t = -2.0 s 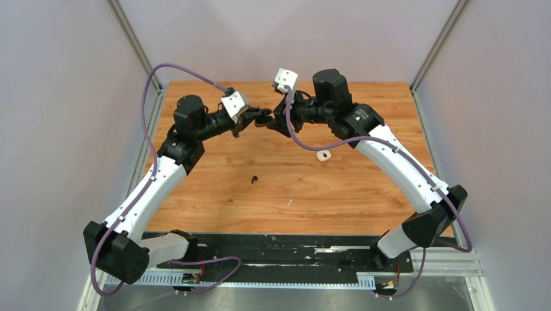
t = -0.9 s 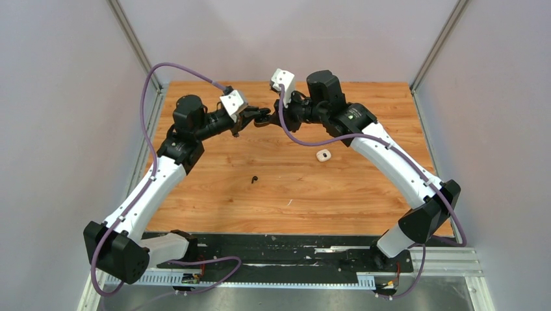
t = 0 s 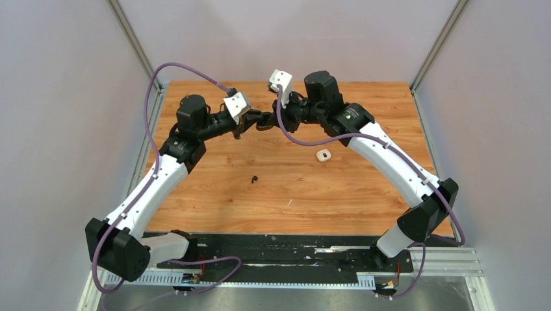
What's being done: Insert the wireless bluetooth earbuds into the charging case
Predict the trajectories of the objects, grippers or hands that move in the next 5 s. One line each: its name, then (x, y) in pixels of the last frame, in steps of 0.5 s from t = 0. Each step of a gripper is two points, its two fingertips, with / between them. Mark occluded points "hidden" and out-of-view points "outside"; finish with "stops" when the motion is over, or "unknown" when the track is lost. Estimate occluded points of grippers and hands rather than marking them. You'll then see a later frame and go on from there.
black charging case: (265, 121) (266, 123) (268, 126) (271, 129) (271, 130) (271, 130) (272, 130) (273, 130) (272, 130) (275, 130) (258, 125)
robot's left gripper: (262, 115)/(263, 116) (264, 116)/(265, 118) (268, 120)/(269, 121) (270, 122)/(270, 123) (270, 122)/(270, 124) (270, 122)/(270, 124) (271, 123)/(272, 124) (271, 122)/(272, 123) (271, 121)/(272, 122) (273, 121)/(273, 123) (259, 118)/(260, 119)
robot's right gripper: (269, 121)/(270, 119) (269, 119)/(270, 117) (264, 126)/(264, 124) (264, 127)/(264, 125) (266, 129)/(266, 127) (267, 130)/(267, 128) (266, 132)/(265, 130) (267, 133)/(267, 131) (264, 141)/(264, 124) (265, 130)/(267, 110) (307, 110)/(314, 100)

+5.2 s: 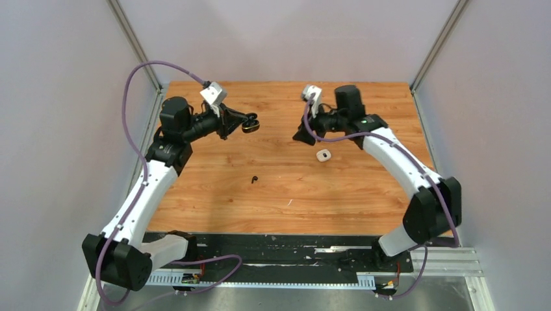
black charging case: (251, 123) (231, 124) (227, 126) (226, 127) (227, 129) (238, 131) (249, 132) (254, 130) (256, 130) hidden hidden
robot's left gripper: (246, 116)/(247, 117) (225, 117)/(226, 118) (220, 120)/(221, 121) (218, 121)/(220, 122) (220, 123)/(221, 123) (222, 121)/(223, 121) (245, 126)/(246, 127) (252, 122)/(253, 123) stops
robot's right gripper: (293, 137)/(297, 129) (267, 178)/(266, 169) (258, 181)/(255, 172) (256, 181)/(254, 175) (256, 180)/(255, 178) (260, 164)/(259, 161) (273, 122)/(274, 119) (268, 124)/(269, 121) (268, 124)/(268, 121) (264, 123)/(264, 120) (265, 121)/(265, 117)

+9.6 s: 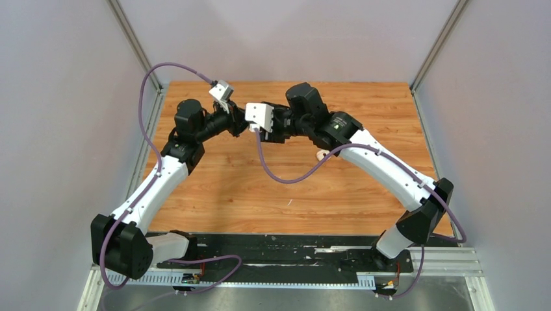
robot's left gripper: (256, 115)/(257, 116) (261, 120)/(261, 121) (262, 128)/(263, 130) (261, 128)/(262, 129) (262, 127)/(263, 129) (263, 128)/(263, 129) (263, 127)/(264, 129) (264, 128)/(265, 129) stops
robot's right gripper: (263, 132)/(264, 116) (281, 120)/(289, 98) (281, 127)/(288, 111) (276, 135)/(282, 118) (275, 133)/(281, 116) (276, 135)/(281, 118) (278, 137)/(282, 120) (273, 140)/(277, 123) (277, 143)/(280, 124) (279, 144)/(282, 125) (282, 142)/(285, 124)

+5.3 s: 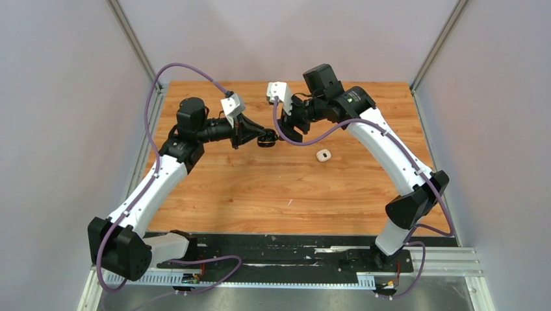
black charging case: (267, 138) (267, 138) (269, 140) (271, 141) (271, 141) (271, 141) (271, 141) (271, 142) (271, 141) (272, 137) (273, 129)
robot's left gripper: (265, 130)/(265, 132) (265, 131)/(266, 132) (268, 132)/(269, 133) (268, 132)/(268, 134) (268, 132)/(268, 133) (269, 133)/(270, 135) (270, 135)/(271, 136) (270, 135)/(271, 136) (270, 133)/(271, 135) (270, 132)/(271, 134) (271, 115)/(272, 116)

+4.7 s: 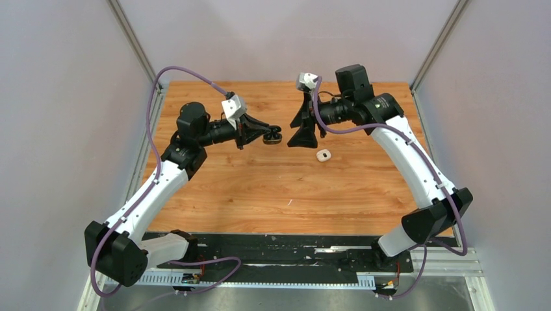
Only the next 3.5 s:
black charging case: (272, 135) (274, 125) (275, 118) (275, 115) (274, 116) (273, 116) (274, 117) (281, 133)
robot's left gripper: (270, 128)/(271, 129) (271, 113)/(272, 114) (272, 111)/(273, 112) (270, 107)/(271, 108) (264, 102)/(271, 109) (271, 101)/(275, 108) (274, 110)/(272, 116) (247, 96)/(259, 99)
robot's right gripper: (288, 143)/(290, 126) (277, 135)/(281, 122) (274, 126)/(276, 119) (275, 124)/(276, 120) (276, 124)/(277, 121) (275, 123)/(276, 119) (274, 120)/(276, 117) (286, 146)/(289, 145)

